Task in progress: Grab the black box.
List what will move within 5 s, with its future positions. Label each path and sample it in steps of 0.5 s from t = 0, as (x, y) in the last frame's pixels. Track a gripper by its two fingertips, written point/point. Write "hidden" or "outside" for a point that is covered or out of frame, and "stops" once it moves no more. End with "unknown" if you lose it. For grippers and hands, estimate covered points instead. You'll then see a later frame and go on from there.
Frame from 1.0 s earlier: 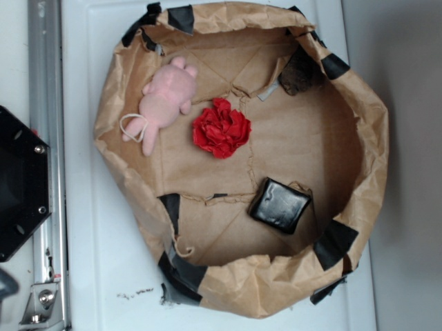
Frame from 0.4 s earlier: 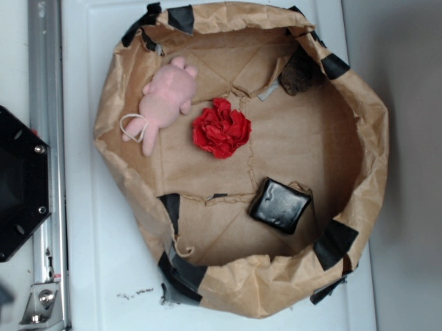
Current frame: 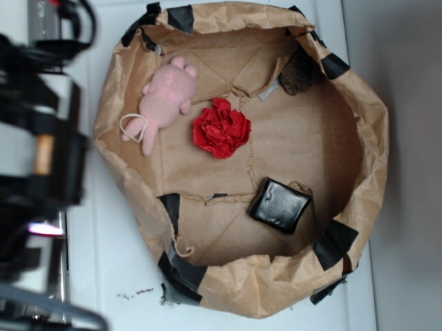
black box: (280, 205) (280, 205) (280, 205) (280, 205) (280, 205) (280, 205) (280, 205) hidden hidden hidden (260, 237)
robot's right gripper: (66, 164)/(39, 278) (208, 172)/(193, 265) (282, 153)/(255, 222) (268, 150)/(232, 209) (268, 150)/(232, 209) (268, 178)/(236, 235) (280, 194)/(248, 252) (289, 190)/(258, 244) (279, 199)/(244, 249) (249, 220)/(210, 265) (234, 227)/(199, 265)

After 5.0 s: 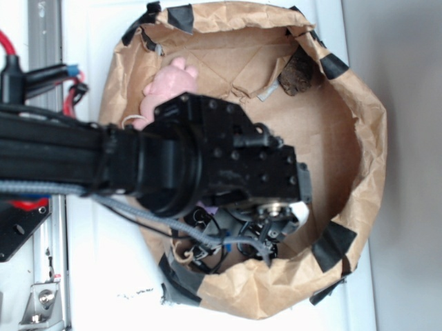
robot's right gripper: (234, 227)/(199, 265) (237, 240)/(217, 262) (238, 248)/(226, 260) (243, 241)/(223, 261) (263, 231)/(220, 264) (261, 235)/(205, 269) (273, 241)/(214, 267) (279, 261)/(215, 274) (286, 272)/(225, 284) (273, 273)/(226, 286) (268, 215)/(238, 246)

